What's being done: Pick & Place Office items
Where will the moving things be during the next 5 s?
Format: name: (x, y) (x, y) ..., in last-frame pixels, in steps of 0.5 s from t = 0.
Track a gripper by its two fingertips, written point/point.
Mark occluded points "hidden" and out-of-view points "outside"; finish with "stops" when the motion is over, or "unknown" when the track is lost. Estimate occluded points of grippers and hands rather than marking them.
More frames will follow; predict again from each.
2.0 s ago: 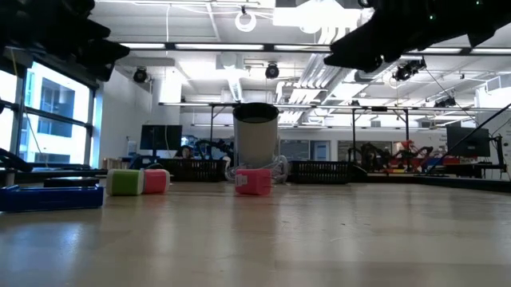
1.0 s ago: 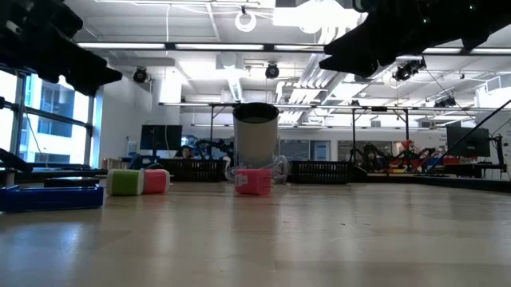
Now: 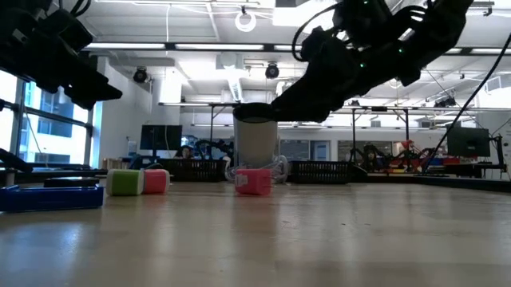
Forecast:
pink cube charger: (253, 182) (253, 182) (253, 182) (247, 182) (238, 182) (236, 182) (231, 182) stops
robot's left gripper: (119, 97)/(106, 85) (119, 95)/(107, 84) (120, 94)/(108, 82) (120, 94)/(108, 82) (120, 94)/(107, 82) (120, 94)/(107, 82) (119, 95)/(107, 83) (113, 105)/(98, 90) (145, 140)/(134, 130) (186, 139)/(183, 137) (188, 153)/(188, 153)
robot's right gripper: (272, 107)/(272, 119) (262, 132)/(265, 142) (256, 149)/(263, 158) (254, 176)/(260, 183) (243, 168)/(252, 176) (246, 170)/(250, 173) (244, 166)/(244, 166) (230, 133)/(231, 142) (225, 130)/(229, 143) (233, 148)/(237, 158) (229, 141)/(234, 151)

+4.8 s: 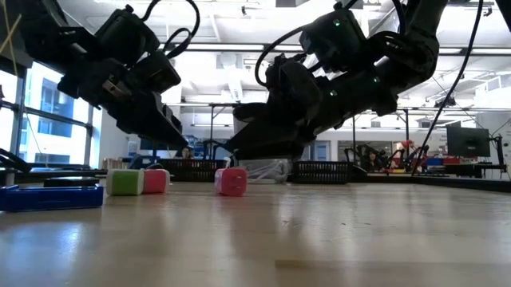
pink cube charger: (231, 182) (231, 182) (243, 181) (241, 181) (239, 181) (237, 182) (234, 181) (239, 163) (250, 132) (260, 101) (272, 79)
robot's left gripper: (183, 145)/(183, 145) (197, 178)/(197, 178) (224, 179)/(224, 179) (233, 168)/(233, 168) (238, 161)/(238, 161) (243, 149)/(243, 149) (248, 111)/(248, 111) (245, 83)/(245, 83) (214, 67)/(211, 64) (196, 50)/(191, 45) (158, 46)/(154, 41)
robot's right gripper: (231, 145)/(235, 155) (229, 139)/(233, 150) (238, 161)/(244, 167) (248, 175)/(255, 177) (244, 166)/(251, 171) (239, 167)/(246, 173) (234, 186)/(240, 191) (235, 187)/(240, 191) (242, 159)/(247, 161) (262, 101)/(265, 104) (275, 81)/(278, 84)

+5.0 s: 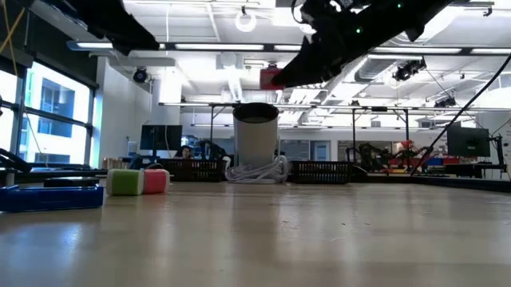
pink cube charger: (272, 79) (287, 65) (302, 51) (287, 57) (255, 62) (244, 69) (240, 64) (247, 86) (253, 108) (246, 110) (241, 106)
robot's left gripper: (158, 46)/(154, 41) (142, 47)/(138, 41) (163, 55)/(159, 48) (181, 69)/(175, 57) (191, 80)/(186, 66) (213, 80)/(207, 65) (226, 77)/(221, 63) (234, 83)/(230, 68) (232, 101)/(228, 85) (228, 107)/(223, 90) (239, 115)/(236, 99)
robot's right gripper: (275, 81)/(278, 84) (308, 43)/(309, 48) (308, 49)/(308, 55) (286, 61)/(286, 69) (253, 65)/(253, 71) (244, 69)/(245, 77) (243, 66)/(243, 73) (256, 92)/(255, 99) (262, 105)/(260, 110) (253, 116)/(249, 120) (248, 106)/(243, 111)

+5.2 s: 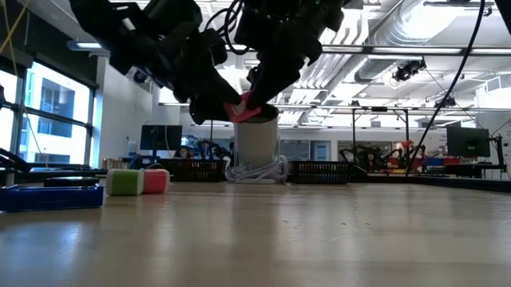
pink cube charger: (242, 107) (242, 107) (243, 107) (240, 94) (236, 82) (205, 51) (194, 45) (201, 42) (208, 38) (214, 35) (214, 36)
robot's left gripper: (243, 118)/(240, 101) (247, 117)/(246, 102) (247, 115)/(246, 106) (251, 109)/(250, 102) (240, 95)/(238, 89) (204, 39)/(199, 29) (206, 56)/(203, 47) (216, 50)/(211, 40) (225, 48)/(220, 38) stops
robot's right gripper: (249, 107)/(245, 112) (248, 106)/(244, 111) (247, 107)/(243, 111) (244, 79)/(240, 84) (263, 70)/(261, 73) (272, 44)/(270, 50) (249, 55)/(248, 62) (241, 44)/(240, 52) (234, 30)/(233, 43) (215, 38)/(215, 52) (216, 36)/(214, 52)

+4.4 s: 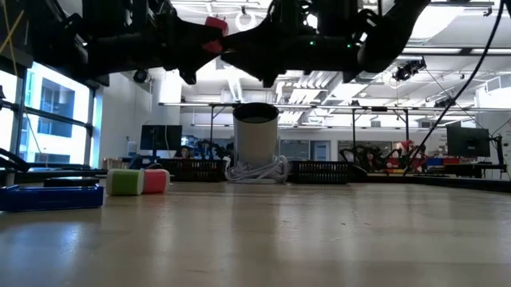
pink cube charger: (214, 35) (214, 36) (213, 37) (215, 38) (222, 40) (225, 44) (227, 49) (228, 58) (229, 61) (230, 59) (230, 57)
robot's left gripper: (228, 44)/(223, 33) (227, 44)/(221, 32) (226, 49)/(220, 38) (227, 49)/(222, 39) (234, 45)/(229, 35) (240, 48)/(236, 38) (240, 59)/(236, 45) (240, 68)/(237, 54) (240, 70)/(238, 60) (240, 67)/(238, 59) (240, 65)/(239, 57)
robot's right gripper: (221, 42)/(221, 55) (215, 31)/(213, 46) (227, 32)/(223, 48) (221, 22)/(219, 37) (217, 22)/(217, 37) (217, 29)/(217, 39) (217, 39)/(217, 49) (220, 52)/(219, 61) (221, 56)/(220, 65) (221, 47)/(219, 59) (236, 23)/(238, 41)

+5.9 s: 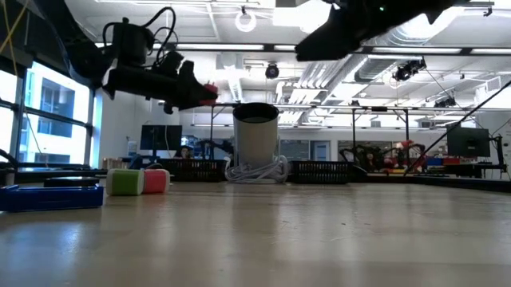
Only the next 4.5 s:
pink cube charger: (208, 95) (211, 120) (212, 136) (208, 142) (207, 146) (207, 147) (207, 147) hidden hidden hidden
robot's left gripper: (213, 102)/(217, 97) (212, 127)/(218, 123) (213, 141)/(221, 139) (207, 148)/(216, 145) (207, 152)/(215, 149) (206, 153)/(216, 150) (206, 153)/(218, 149) (205, 151)/(220, 146) (209, 146)/(223, 141) (196, 91)/(207, 84)
robot's right gripper: (296, 50)/(298, 58) (313, 37)/(313, 50) (313, 34)/(313, 48) (314, 33)/(313, 48) (314, 32)/(313, 47) (314, 31)/(312, 46) (314, 31)/(312, 46) (314, 31)/(312, 46) (315, 33)/(313, 48) (327, 23)/(324, 36)

